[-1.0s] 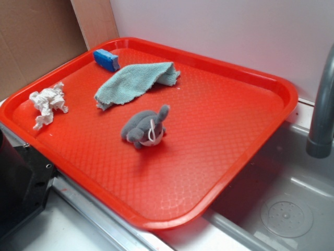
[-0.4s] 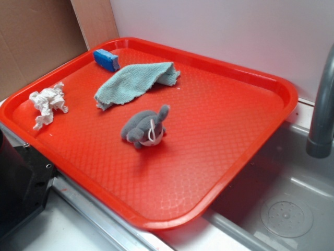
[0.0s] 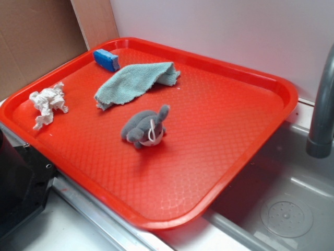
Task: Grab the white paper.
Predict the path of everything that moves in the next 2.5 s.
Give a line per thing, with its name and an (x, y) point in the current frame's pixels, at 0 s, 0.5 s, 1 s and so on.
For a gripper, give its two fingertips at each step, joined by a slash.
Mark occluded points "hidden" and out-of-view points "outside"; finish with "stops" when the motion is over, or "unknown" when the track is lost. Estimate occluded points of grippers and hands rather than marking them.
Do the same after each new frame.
crumpled white paper: (48, 103) (48, 103) (48, 103) (49, 103) (53, 102) (59, 80)
robot's right gripper: outside outside/(40, 18) (17, 81)/(56, 69) (30, 105)/(67, 97) (45, 107)/(68, 102) (60, 87)/(71, 87)

